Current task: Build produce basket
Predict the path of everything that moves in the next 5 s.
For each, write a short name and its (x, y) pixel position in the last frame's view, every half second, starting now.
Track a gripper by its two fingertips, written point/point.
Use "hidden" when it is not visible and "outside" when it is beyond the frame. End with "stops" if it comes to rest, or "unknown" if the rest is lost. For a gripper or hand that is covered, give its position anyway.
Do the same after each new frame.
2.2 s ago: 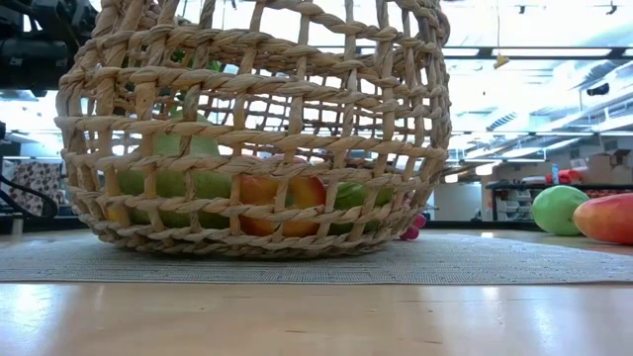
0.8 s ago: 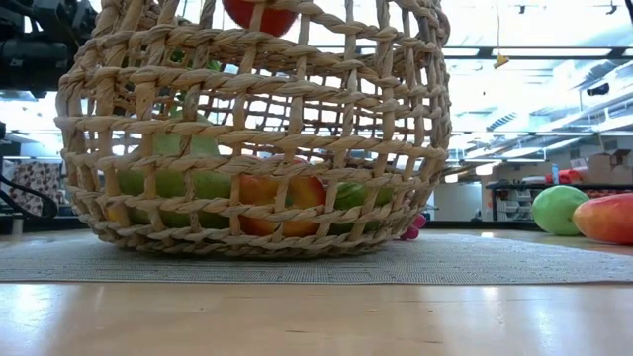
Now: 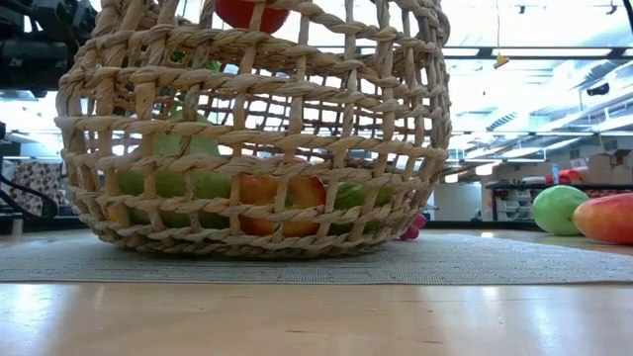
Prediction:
round red fruit: (251, 0) (243, 0) (237, 24) (235, 77) (236, 122) (280, 135) (311, 142) stops
robot's right gripper: outside outside outside/(265, 14) (215, 40)/(245, 91) (221, 84)/(239, 119) outside/(245, 36) outside (453, 38)/(468, 47) (511, 129)/(533, 134) (586, 195)/(606, 189) (610, 227)/(622, 213)

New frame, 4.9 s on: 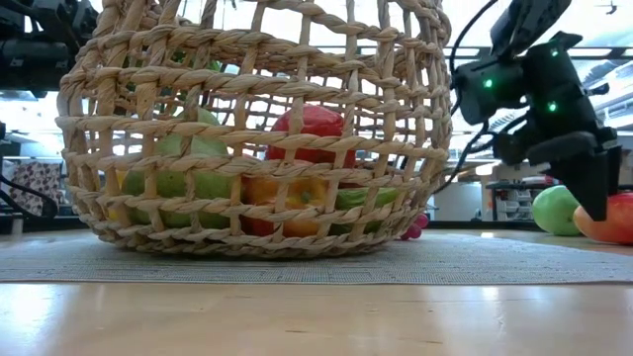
red-orange mango: (618, 219) (616, 219) (563, 184) hidden hidden hidden hidden hidden hidden hidden hidden
robot's right gripper: (603, 219)/(617, 207) (620, 240)/(626, 227) (561, 207)/(571, 204) (418, 79)/(437, 95) outside outside outside outside outside outside outside

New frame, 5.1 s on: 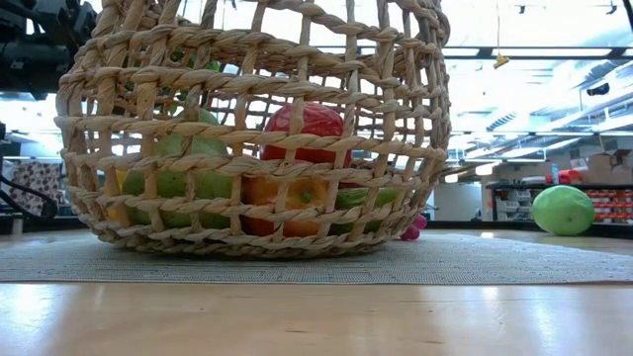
round red fruit: (306, 140) (306, 140) (306, 140) (306, 140) (306, 140) (306, 140) (331, 148) (381, 164) stops
red-orange mango: hidden hidden hidden (280, 0) (263, 0) (247, 11) (263, 54) (276, 102) (273, 118) (270, 132) (270, 132)
robot's right gripper: outside outside outside outside outside outside (225, 31)/(262, 41) (228, 78)/(265, 85) outside/(277, 12) outside outside

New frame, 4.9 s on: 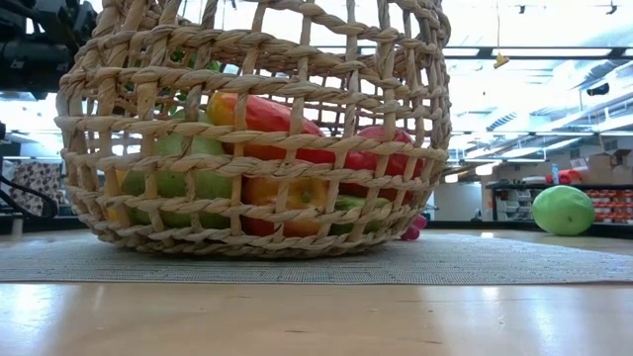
round green fruit: (562, 211) (562, 211) (562, 211) (562, 211) (562, 211) (562, 211) (562, 211) (558, 211) (532, 210) (485, 210) (457, 210)
robot's right gripper: outside outside outside/(606, 22) (589, 85)/(579, 109) (521, 132)/(537, 130) (517, 165)/(540, 161) (528, 181)/(550, 173) (559, 198)/(584, 186) (548, 221)/(568, 210) (507, 219)/(511, 214) (460, 181)/(467, 181)

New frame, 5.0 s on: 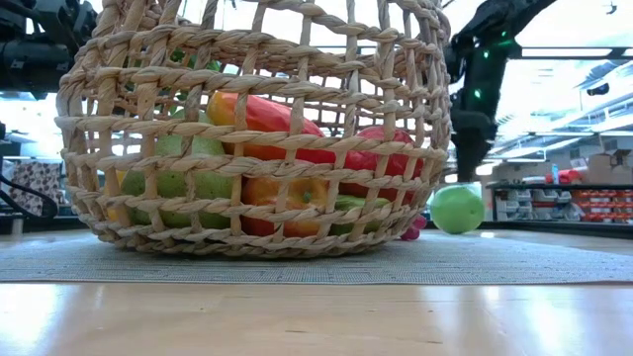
round green fruit: (457, 210) (467, 210) (475, 205) (484, 199) (446, 137) hidden hidden hidden hidden hidden hidden
robot's right gripper: (460, 181)/(467, 181) (428, 185)/(452, 186) (459, 220)/(487, 216) (459, 220)/(484, 218) (390, 91)/(408, 111) outside outside outside outside outside outside

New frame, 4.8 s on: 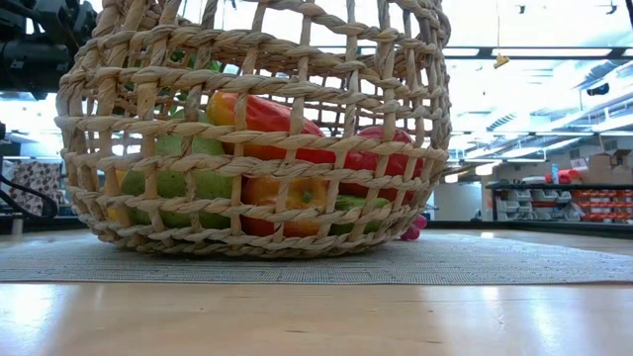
robot's right gripper: outside outside outside/(241, 0) outside/(258, 32) outside outside outside outside outside outside outside

